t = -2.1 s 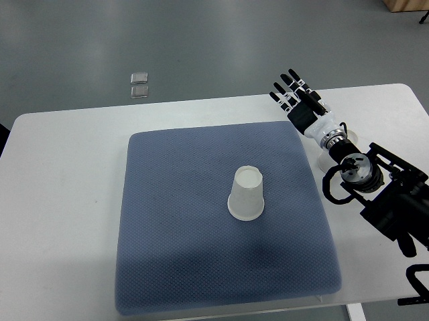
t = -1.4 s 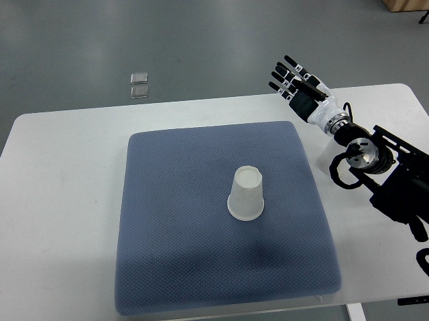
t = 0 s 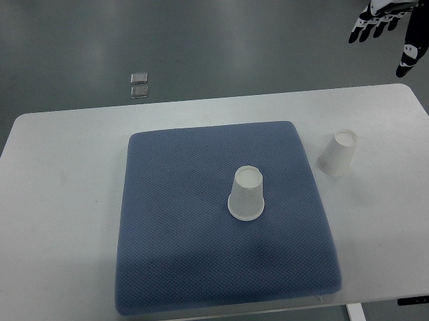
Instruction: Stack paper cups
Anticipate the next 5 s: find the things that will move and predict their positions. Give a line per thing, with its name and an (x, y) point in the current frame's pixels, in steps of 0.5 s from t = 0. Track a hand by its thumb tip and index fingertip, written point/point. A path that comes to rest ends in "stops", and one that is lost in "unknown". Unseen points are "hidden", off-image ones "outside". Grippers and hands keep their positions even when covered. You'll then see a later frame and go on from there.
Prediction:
white paper cup: (337, 154) (337, 154) (337, 154) (337, 154) (337, 154) (337, 154) (337, 154) (339, 155) (340, 118) (350, 42) (286, 88)
black and white robot hand: (400, 76)/(351, 41) (374, 116)/(336, 84) (355, 142)/(328, 111) (350, 154)/(327, 124) (349, 161)/(328, 131) (354, 164)/(340, 127) (340, 160)/(324, 138) (338, 158)/(328, 145) (339, 122)/(327, 108) (354, 46)/(332, 31) (288, 91)/(267, 76)

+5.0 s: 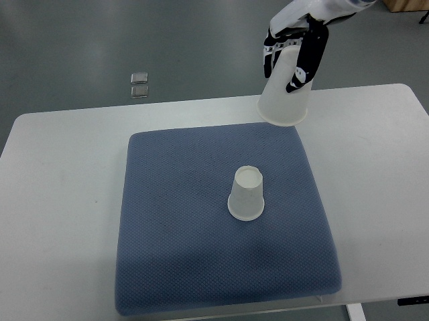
white paper cup: (286, 88) (246, 136) (243, 149) (245, 160) (245, 163) (246, 169) (247, 179) (246, 192) (246, 197) stops
black and white robot hand: (288, 91)/(267, 76) (246, 141)/(226, 127) (243, 154)/(223, 141) (245, 165)/(227, 152) (245, 168)/(228, 154) (246, 174)/(229, 160) (247, 182)/(228, 166) (249, 191)/(221, 162) (247, 149)/(229, 116) (249, 54)/(261, 28) (290, 52)/(304, 45)

